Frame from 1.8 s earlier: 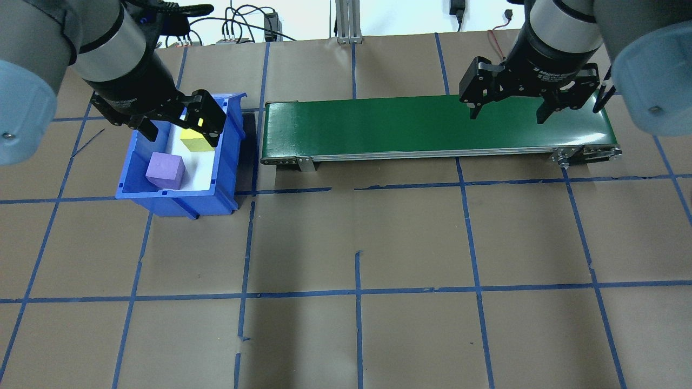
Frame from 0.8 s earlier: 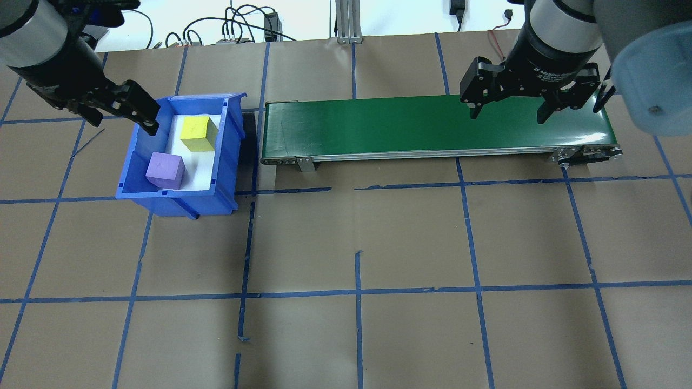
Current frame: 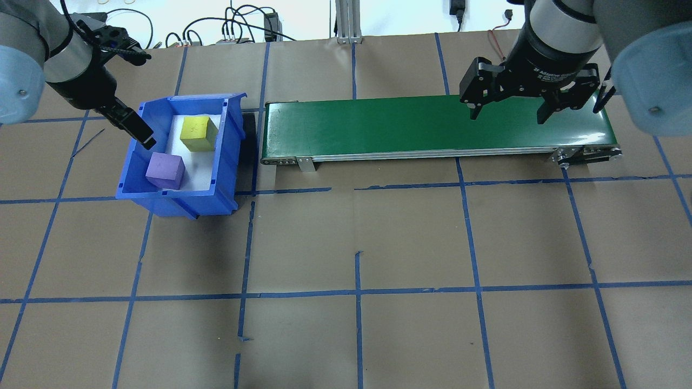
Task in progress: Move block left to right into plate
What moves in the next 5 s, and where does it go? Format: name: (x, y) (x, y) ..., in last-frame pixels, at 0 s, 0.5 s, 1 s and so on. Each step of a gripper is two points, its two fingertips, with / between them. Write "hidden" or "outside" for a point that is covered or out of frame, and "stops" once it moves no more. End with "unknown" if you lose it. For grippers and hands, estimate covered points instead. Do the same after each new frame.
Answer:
yellow block: (198, 133) (198, 133) (198, 133) (198, 133) (198, 133) (198, 133) (198, 133) (198, 133) (192, 120) (194, 105) (227, 106)
robot's left gripper: (119, 123)/(150, 144) (123, 118)/(161, 130) (143, 124)/(182, 123) (155, 124)/(192, 123) (163, 128)/(199, 127) (169, 132)/(204, 130) (173, 133)/(208, 131) (185, 137)/(206, 135) (189, 127)/(197, 126) (192, 101)/(202, 102) (239, 105)/(249, 105)

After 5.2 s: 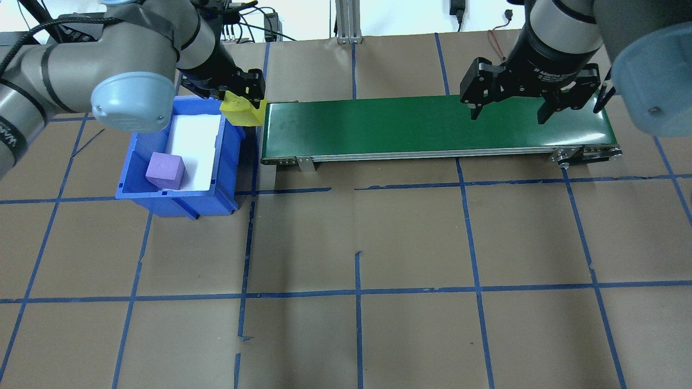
yellow block: (243, 108) (277, 115) (286, 120) (301, 120) (315, 120) (328, 119) (342, 119) (357, 118) (370, 118) (386, 117) (393, 117)
robot's left gripper: (252, 108)/(263, 108) (271, 114)/(286, 114) (266, 119)/(302, 115) (239, 99)/(279, 97) (184, 93)/(225, 97) (143, 109)/(184, 111) (131, 126)/(171, 118) (153, 130)/(189, 106) (145, 146)/(179, 119) (142, 160)/(175, 133) (149, 169)/(179, 141)
robot's right gripper: (475, 113)/(537, 118) (475, 114)/(537, 118) (475, 114)/(538, 118) (476, 112)/(539, 117) (517, 81)/(581, 86) (579, 46)/(646, 51) (595, 16)/(660, 22) (590, 8)/(647, 14) (580, 33)/(624, 37) (554, 75)/(590, 82) (543, 85)/(576, 92)

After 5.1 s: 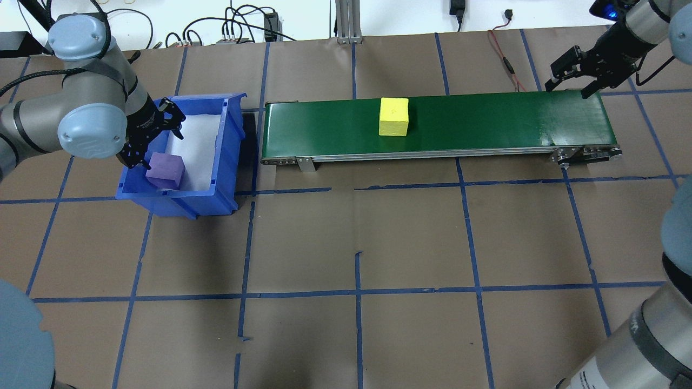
yellow block: (394, 117) (415, 116) (429, 116) (443, 115) (454, 115) (472, 114) (488, 112) (502, 112) (516, 111) (525, 112) (536, 112)
robot's left gripper: (149, 169)/(179, 142) (153, 175)/(183, 148) (154, 175)/(183, 148) (154, 172)/(181, 145) (152, 174)/(179, 146) (151, 177)/(179, 149) (156, 178)/(179, 154) (160, 176)/(177, 159) (155, 163)/(171, 145) (150, 148)/(175, 121) (156, 155)/(183, 125)
robot's right gripper: (542, 85)/(575, 91) (540, 85)/(572, 91) (539, 91)/(571, 96) (539, 90)/(571, 94) (539, 88)/(571, 94) (541, 88)/(572, 94) (541, 87)/(573, 93) (531, 84)/(564, 92) (514, 84)/(548, 92) (510, 93)/(543, 101) (515, 105)/(548, 111)

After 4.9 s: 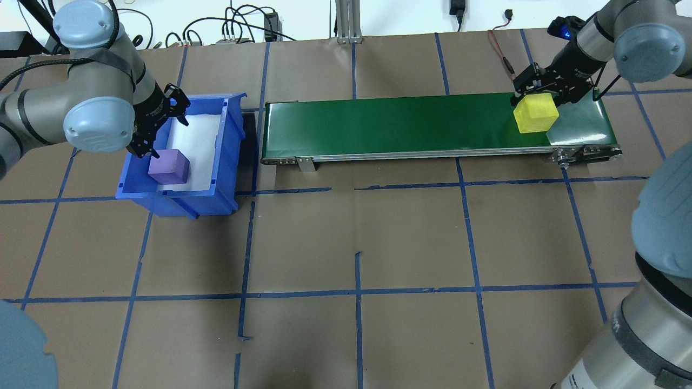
yellow block: (535, 112) (542, 112) (559, 110) (585, 106) hidden hidden hidden hidden hidden hidden hidden
purple block: (169, 166) (169, 166) (169, 166) (169, 166) (169, 164) (165, 154) (174, 129) (229, 109) (263, 113) (284, 117) (301, 120)
robot's left gripper: (155, 154)/(182, 124) (158, 164)/(180, 133) (158, 175)/(179, 144) (158, 178)/(177, 149) (166, 174)/(176, 159) (162, 162)/(171, 147) (177, 131)/(188, 114) (223, 114)/(235, 97) (262, 123)/(275, 104) (272, 132)/(295, 100) (258, 120)/(288, 89)
robot's right gripper: (512, 103)/(546, 110) (530, 116)/(546, 118) (541, 117)/(553, 118) (597, 112)/(612, 112) outside outside outside outside outside outside outside

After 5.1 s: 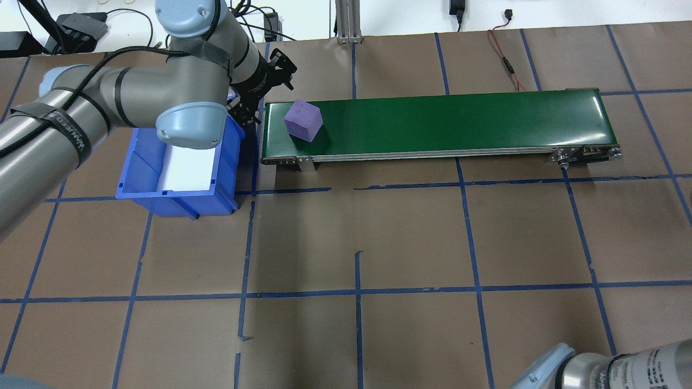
purple block: (303, 120) (312, 120) (333, 119) (347, 119) (362, 118) (376, 117) (390, 117) (403, 116) (420, 116) (434, 115) (444, 115)
robot's left gripper: (254, 118)/(285, 88) (172, 114)/(214, 84) (109, 101)/(165, 88) (92, 99)/(150, 92) (93, 104)/(152, 98) (97, 103)/(155, 97) stops
robot's right gripper: outside (658, 118)/outside (577, 104)/(615, 108) (557, 105)/(591, 111) stops

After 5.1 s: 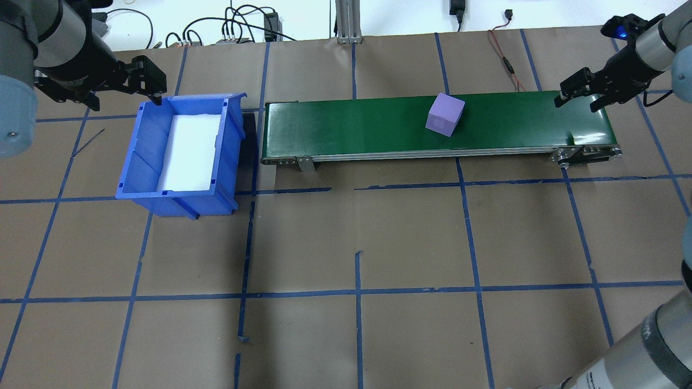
purple block: (446, 115) (464, 113) (479, 113) (495, 112) (509, 111) (525, 111) (532, 110) (535, 112) (544, 112) (580, 113) (655, 138)
robot's left gripper: (99, 105)/(157, 101) (100, 105)/(158, 100) (100, 104)/(158, 100) (94, 99)/(154, 95) (93, 102)/(153, 98) (122, 118)/(181, 117) (127, 129)/(186, 125) (123, 132)/(183, 127) stops
robot's right gripper: (557, 103)/(591, 108) (557, 102)/(590, 107) (551, 98)/(585, 109) (538, 93)/(572, 110) (521, 92)/(555, 109) (516, 94)/(550, 111) (515, 97)/(546, 113) (518, 106)/(539, 116) (527, 113)/(542, 119) (560, 107)/(578, 110) (641, 130)/(659, 128)

